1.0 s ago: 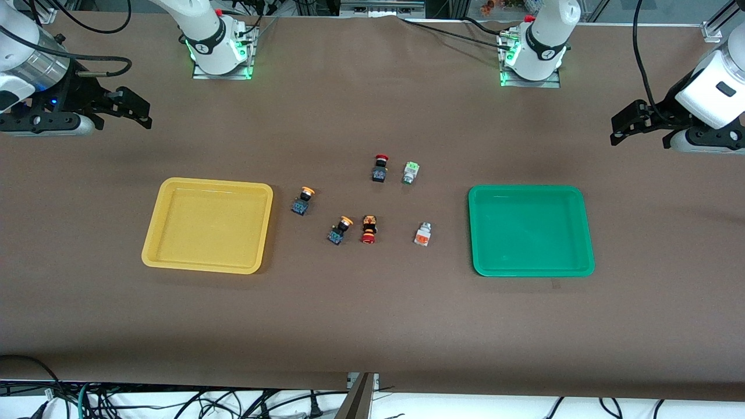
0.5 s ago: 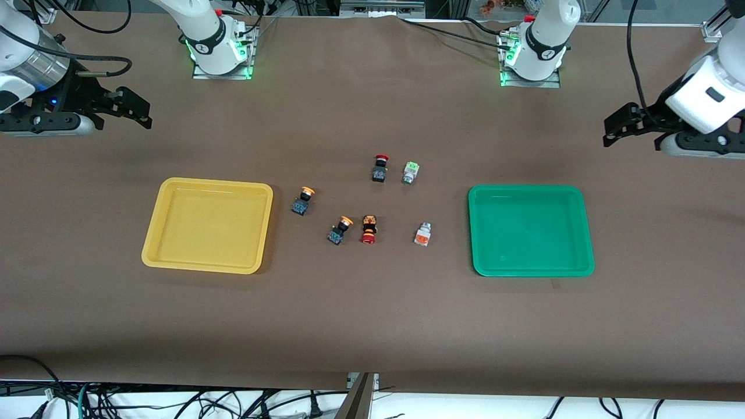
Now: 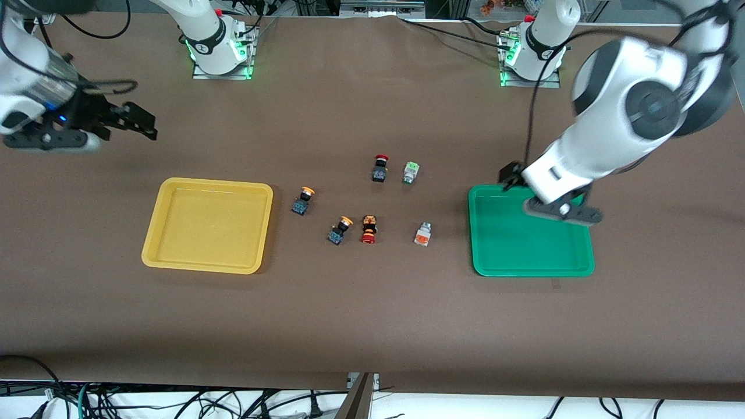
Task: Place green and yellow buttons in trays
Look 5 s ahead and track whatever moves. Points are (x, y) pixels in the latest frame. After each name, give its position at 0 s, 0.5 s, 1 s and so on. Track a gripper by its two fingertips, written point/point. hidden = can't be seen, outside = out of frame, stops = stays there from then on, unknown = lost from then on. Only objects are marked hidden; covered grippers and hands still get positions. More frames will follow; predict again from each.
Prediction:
yellow-capped black button: (303, 201) (303, 201) (303, 201) (303, 201) (303, 201) (300, 202) (253, 210) (211, 219) (217, 222) (224, 224) (226, 225)
white and orange button: (423, 234) (423, 234) hidden hidden hidden hidden hidden (508, 227) stops
robot's left gripper: (504, 188)/(544, 195) (421, 235)/(455, 238) (403, 228)/(432, 235) (410, 231)/(423, 234) (457, 229)/(471, 232) (502, 221)/(518, 227) (487, 199)/(521, 213) (409, 175)/(440, 184) (397, 167)/(424, 177) (405, 169)/(418, 174) (466, 176)/(480, 181)
robot's right gripper: (115, 137)/(157, 137) (191, 181)/(228, 182) (270, 197)/(303, 201) (284, 197)/(313, 205) (290, 198)/(317, 207) (298, 201)/(310, 205) (243, 208)/(257, 213) (205, 216)/(220, 220) (215, 215)/(245, 224) (292, 223)/(316, 240) (325, 221)/(347, 237)

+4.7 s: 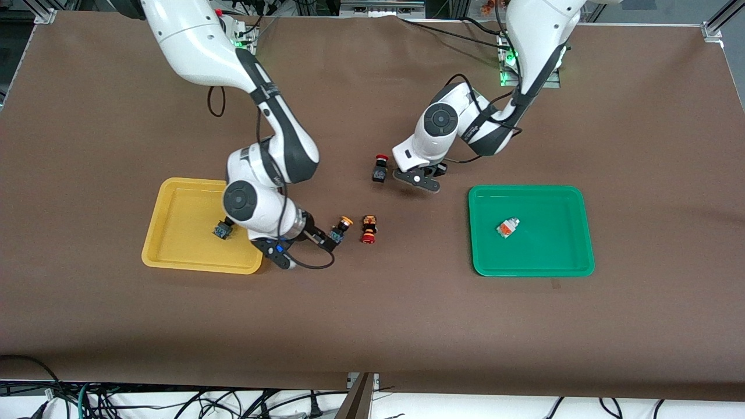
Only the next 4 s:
yellow-capped black button: (340, 230) (339, 230) (329, 232) (279, 225) (242, 217) (248, 221) stops
robot's left gripper: (412, 169)/(424, 173) (501, 189)/(515, 195) (526, 224)/(538, 232) (534, 229)/(559, 245) (581, 199)/(625, 215) (616, 161)/(667, 166) (607, 146)/(655, 149) (615, 147)/(663, 149) (616, 143)/(664, 145)
robot's right gripper: (310, 225)/(333, 243) (327, 219)/(350, 234) (328, 232)/(338, 240) (262, 222)/(273, 230) (236, 213)/(248, 219) (219, 213)/(247, 226) (160, 196)/(195, 207) (83, 163)/(127, 164) (71, 162)/(112, 160)

